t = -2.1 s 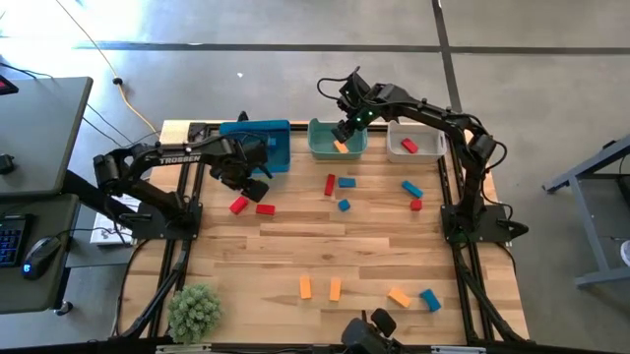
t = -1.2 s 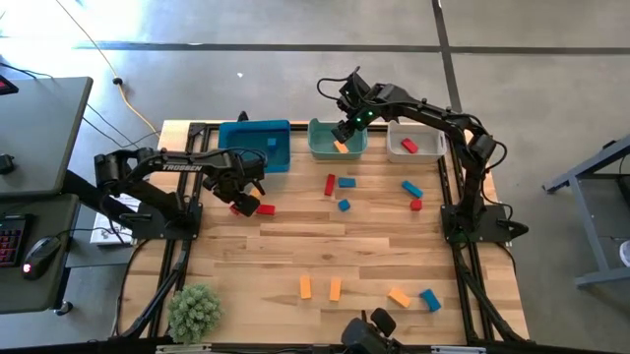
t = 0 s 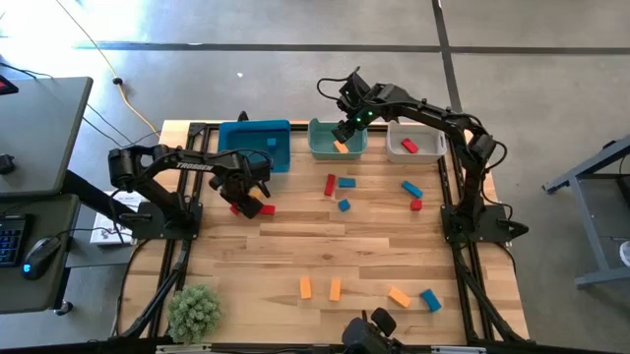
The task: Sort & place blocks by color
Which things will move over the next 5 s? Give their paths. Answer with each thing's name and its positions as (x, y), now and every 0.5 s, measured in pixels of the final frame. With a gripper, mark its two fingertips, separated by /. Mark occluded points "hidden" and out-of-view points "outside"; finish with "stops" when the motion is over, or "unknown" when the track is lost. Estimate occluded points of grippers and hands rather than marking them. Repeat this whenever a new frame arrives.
red rectangular block: (239, 205) (247, 190) (271, 159) (290, 142) (295, 132) (298, 125) (301, 118) (302, 115) (301, 115) (304, 113) (327, 116)
robot's left gripper: (236, 206)/(240, 210) (256, 199)/(259, 202) (274, 165)/(278, 167) (290, 142)/(292, 144) (296, 132)/(297, 134) (301, 122)/(301, 124) (302, 118)/(302, 120) (303, 115)/(303, 117) (303, 115)/(303, 118) (302, 115)/(302, 120) (298, 111)/(299, 116)
robot's right gripper: (340, 132)/(347, 126) (334, 139)/(341, 133) (320, 138)/(323, 134) (306, 123)/(310, 117) (301, 108)/(302, 104) (300, 103)/(300, 99) (301, 109)/(299, 104) (297, 110)/(295, 105) (296, 110)/(295, 108) (299, 107)/(300, 106) (314, 112)/(316, 111)

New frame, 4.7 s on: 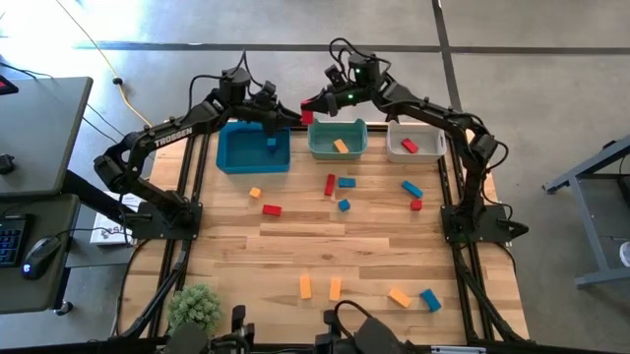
red rectangular block: (307, 112) (340, 118) (375, 126) (403, 135) (403, 142) (405, 146) stops
robot's left gripper: (301, 117)/(301, 121) (297, 109)/(299, 114) (296, 106)/(299, 112) (295, 103)/(298, 109) (296, 104)/(299, 110) (297, 105)/(301, 112) (296, 119)/(302, 125) (299, 138)/(305, 144) (293, 157)/(299, 163) stops
robot's right gripper: (301, 107)/(302, 105) (332, 114)/(336, 112) (375, 115)/(381, 113) (398, 134)/(404, 132) (403, 143)/(411, 140) (399, 138)/(409, 133) (370, 159)/(379, 153) (361, 182)/(365, 173) (353, 195)/(352, 183) (348, 203)/(342, 190) (349, 209)/(343, 196)

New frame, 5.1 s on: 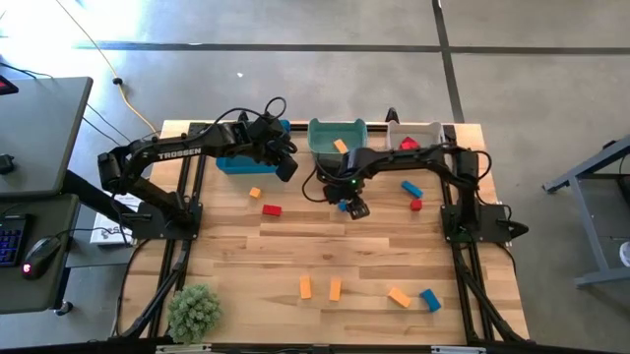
small blue cube: (344, 206) (344, 206) (343, 204) hidden (301, 141) (298, 129) (292, 119) (286, 127) (280, 142) (276, 151) (274, 155)
robot's left gripper: (289, 158)/(296, 165) (289, 158)/(296, 165) (289, 158)/(296, 165) (284, 149)/(291, 154) (280, 134)/(287, 136) (279, 118)/(285, 121) (281, 108)/(283, 113) (273, 103)/(275, 105) (264, 99)/(269, 101) (260, 100)/(267, 103) (261, 104)/(267, 106)
robot's right gripper: (349, 209)/(344, 196) (349, 211)/(344, 199) (348, 208)/(346, 203) (337, 198)/(335, 192) (310, 158)/(310, 151) (297, 133)/(299, 127) (291, 123)/(294, 120) (281, 132)/(284, 129) (277, 150)/(279, 146) (277, 155)/(281, 149) (282, 155)/(288, 147)

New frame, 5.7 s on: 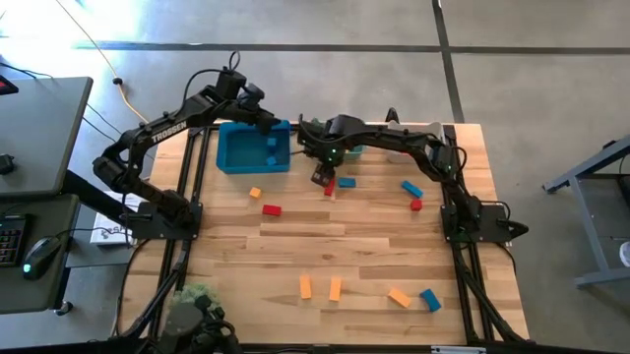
robot's left gripper: (274, 116)/(280, 122) (273, 120)/(279, 125) (278, 125)/(283, 132) (281, 129)/(287, 137) (284, 135)/(290, 142) (280, 141)/(286, 148) (281, 149)/(288, 156) stops
robot's right gripper: (325, 174)/(330, 164) (353, 173)/(357, 162) (381, 183)/(389, 174) (402, 202)/(413, 198) (398, 235)/(409, 230) (390, 263)/(401, 257) (393, 287)/(403, 281) (391, 298)/(398, 294) (392, 289)/(397, 282) (395, 301)/(400, 294) (397, 303)/(402, 297)

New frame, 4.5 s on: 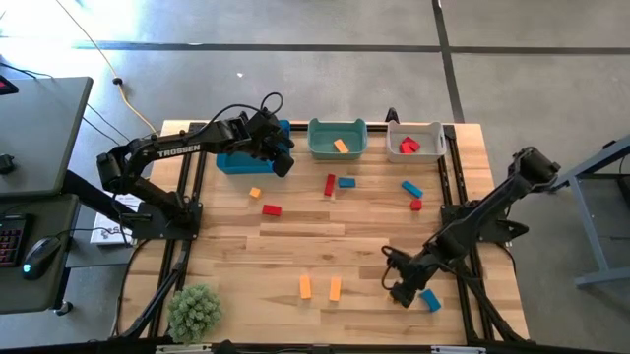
orange rectangular block: (399, 297) hidden hidden hidden hidden hidden hidden hidden hidden (368, 112) (357, 107)
robot's left gripper: (282, 152)/(290, 159) (282, 152)/(290, 159) (282, 152)/(290, 159) (282, 152)/(290, 159) (282, 152)/(290, 159) (282, 152)/(290, 159) (280, 148)/(287, 155) (273, 137)/(281, 144) (271, 132)/(279, 139) (275, 129)/(282, 137) (281, 120)/(289, 125)
robot's right gripper: (395, 301)/(400, 294) (397, 303)/(402, 297) (397, 297)/(402, 292) (399, 301)/(408, 291) (395, 307)/(405, 297) (400, 303)/(404, 299) (391, 288)/(395, 285) (366, 234)/(370, 232) (349, 157)/(353, 156) (363, 108)/(367, 107) (352, 101)/(356, 98)

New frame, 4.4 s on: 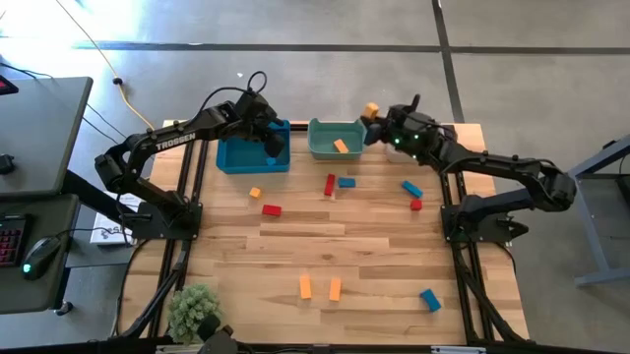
orange rectangular block: (370, 113) (359, 108) (348, 102) (342, 122) (345, 129) (347, 134) stops
robot's left gripper: (274, 131)/(281, 138) (280, 121)/(288, 128) (279, 115)/(288, 119) (272, 131)/(281, 133) (261, 161)/(271, 165) (264, 173)/(273, 178) (266, 176)/(274, 183) (267, 177)/(274, 187) (268, 180)/(275, 190) (270, 183)/(277, 193) (277, 180)/(283, 190)
robot's right gripper: (361, 116)/(365, 115) (357, 100)/(362, 98) (343, 108)/(347, 105) (340, 129)/(343, 126) (343, 137)/(347, 133) (341, 138)/(348, 132) (344, 137)/(352, 131) (358, 173)/(365, 166) (357, 195)/(359, 184) (348, 190)/(347, 178) (345, 187)/(344, 175)

